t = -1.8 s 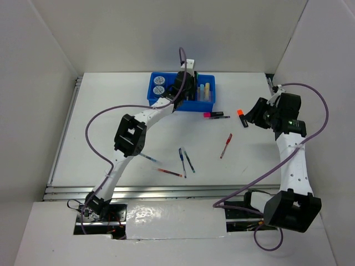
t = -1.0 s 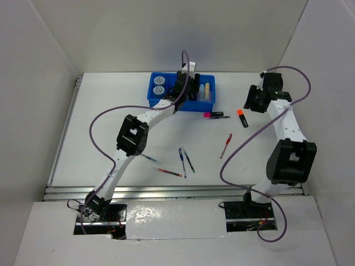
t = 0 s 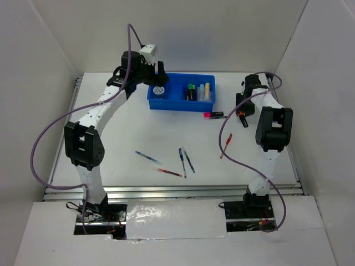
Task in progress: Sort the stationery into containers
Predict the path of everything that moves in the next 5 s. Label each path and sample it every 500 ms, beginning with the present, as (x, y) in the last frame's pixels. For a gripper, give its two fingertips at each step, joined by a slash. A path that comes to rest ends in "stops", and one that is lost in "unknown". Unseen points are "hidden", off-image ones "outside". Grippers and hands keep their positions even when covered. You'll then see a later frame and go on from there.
orange-capped highlighter: (242, 119) (242, 119) (225, 95) (202, 79) (187, 85) (184, 93) stops
pink-capped highlighter: (214, 114) (214, 114) (214, 114) (214, 114) (214, 114) (214, 114) (214, 114) (214, 114) (214, 114) (213, 116) (207, 127)
dark purple pen with clear cap: (217, 117) (217, 117) (217, 117) (217, 117) (217, 117) (217, 117) (217, 117) (217, 117) (217, 117) (217, 120) (211, 134)
robot's left gripper: (157, 76)/(169, 79) (157, 76)/(168, 79) (153, 79)/(165, 82) (151, 81)/(162, 83) (148, 89)/(159, 89) (146, 91)/(159, 91) (144, 90)/(156, 91) (140, 90)/(151, 90) (140, 92)/(152, 92) (140, 96)/(151, 96) (138, 97)/(149, 96)
robot's right gripper: (238, 116)/(245, 116) (241, 118)/(245, 118) (226, 96)/(230, 96) (191, 70)/(195, 70) (187, 84)/(191, 83) (185, 83)/(193, 83) (242, 66)/(242, 66) (228, 97)/(228, 97) (221, 107)/(221, 107) (215, 113)/(215, 113) (212, 127)/(212, 127)

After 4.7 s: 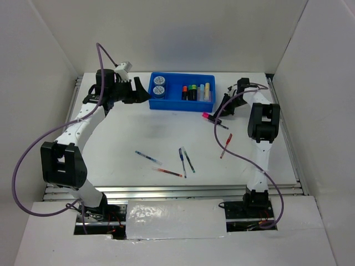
pink-capped highlighter: (212, 118) (204, 132) stops
dark purple pen with clear cap: (216, 124) (207, 140) stops
robot's left gripper: (139, 97)/(151, 96) (137, 99)/(148, 98) (136, 102)/(148, 101) (136, 105)/(147, 104) stops
robot's right gripper: (214, 116)/(214, 116) (213, 135)/(213, 135) (207, 124)/(210, 124) (209, 132)/(214, 130) (209, 135)/(214, 133) (209, 136)/(213, 134) (208, 136)/(213, 134) (208, 135)/(212, 133) (207, 135)/(211, 132) (207, 136)/(211, 134) (206, 138)/(210, 136)

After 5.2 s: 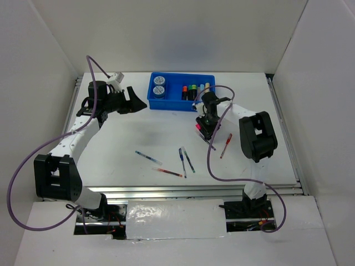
pink-capped highlighter: (204, 132) (191, 98) (185, 74) (190, 85) (194, 93) stops
light blue pen with clear cap: (149, 158) (149, 158) (149, 158) (149, 158) (149, 158) (149, 158) (149, 158) (149, 157) (156, 138) (174, 91) (176, 76)
robot's left gripper: (135, 106)/(146, 105) (129, 104)/(140, 103) (127, 108)/(138, 106) (123, 111)/(135, 110) (121, 120)/(132, 124) (132, 135)/(136, 144) (141, 147)/(139, 155) (143, 151)/(140, 157) (141, 153)/(140, 154) (163, 104)/(164, 105) (175, 82)/(176, 82)
robot's right gripper: (206, 138)/(209, 136) (195, 110)/(198, 108) (184, 86)/(188, 86) (186, 89)/(194, 89) (191, 93)/(198, 92) (182, 133)/(185, 131) (211, 118)/(215, 117) (218, 118)/(221, 117) (218, 118)/(222, 117) (221, 118)/(225, 117) (224, 120)/(227, 120)

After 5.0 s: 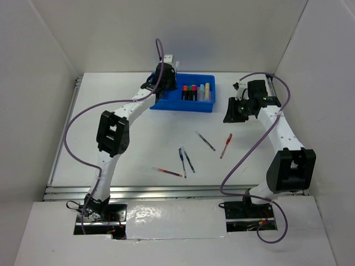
light blue pen with clear cap: (176, 75) (175, 85) (176, 86) (176, 90) stops
red-capped pen: (226, 146) (226, 146) (226, 146) (226, 146) (226, 146) (226, 146) (227, 146) (227, 146) (229, 147) (227, 140) (196, 66)
robot's left gripper: (174, 83)/(176, 83) (173, 88)/(174, 88) (171, 88)/(178, 88) (164, 69)/(175, 69) (134, 68)/(148, 66) (130, 77)/(143, 74) (127, 77)/(139, 74) (127, 78)/(139, 75) (124, 79)/(136, 76) (123, 86)/(135, 82) (119, 99)/(132, 95)
robot's right gripper: (224, 121)/(228, 121) (227, 122)/(232, 122) (226, 122)/(232, 123) (230, 135)/(236, 137) (226, 143)/(232, 146) (219, 152)/(223, 154) (217, 153)/(222, 155) (219, 150)/(224, 152) (223, 156)/(227, 157) (226, 148)/(226, 148) (198, 84)/(198, 84)

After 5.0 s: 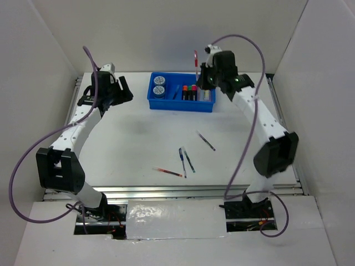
dark purple pen with clear cap: (206, 141) (206, 141) (206, 141) (206, 141) (206, 141) (206, 141) (206, 141) (206, 141) (205, 142) (190, 102) (174, 64)
red-capped pen: (196, 66) (177, 73) (170, 82) (171, 89) (169, 92) stops
robot's left gripper: (119, 99)/(132, 95) (122, 102)/(134, 98) (121, 104)/(133, 99) (121, 104)/(133, 99) (120, 104)/(132, 99) (119, 103)/(131, 99) (120, 105)/(132, 101) (121, 105)/(132, 102) stops
robot's right gripper: (198, 84)/(198, 84) (179, 90)/(179, 90) (171, 94)/(171, 94) (170, 93)/(176, 93) (194, 82)/(197, 82) (208, 138)/(211, 137) (206, 139)/(209, 138) (205, 144)/(209, 142) (209, 149)/(209, 149) (190, 112)/(190, 112) (174, 79)/(174, 79)

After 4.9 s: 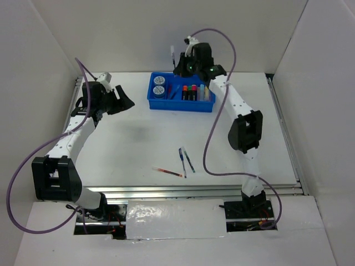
dark purple pen with clear cap: (174, 62) (174, 81) (172, 91) (171, 91) (171, 91) (171, 91) (171, 91) (171, 91) hidden (171, 91) (171, 91)
orange pen with clear cap: (168, 172) (168, 172) (168, 172) (168, 172) (168, 172) (168, 172) (168, 173) (166, 159) (163, 119) (176, 68) (176, 80)
robot's left gripper: (122, 107)/(134, 103) (119, 107)/(131, 103) (120, 107)/(131, 103) (118, 108)/(130, 105) (114, 112)/(126, 111) (114, 113)/(126, 113) (115, 112)/(126, 112) (115, 111)/(126, 112) (113, 112)/(125, 111) (113, 114)/(124, 111) (113, 118)/(125, 115)
robot's right gripper: (174, 72)/(174, 72) (174, 91)/(174, 91) (172, 93)/(176, 93) (177, 101)/(181, 100) (177, 163)/(179, 159) (173, 178)/(176, 173) (173, 178)/(175, 173) (172, 174)/(172, 173) (164, 124)/(164, 124) (177, 74)/(177, 74) (176, 86)/(176, 86)

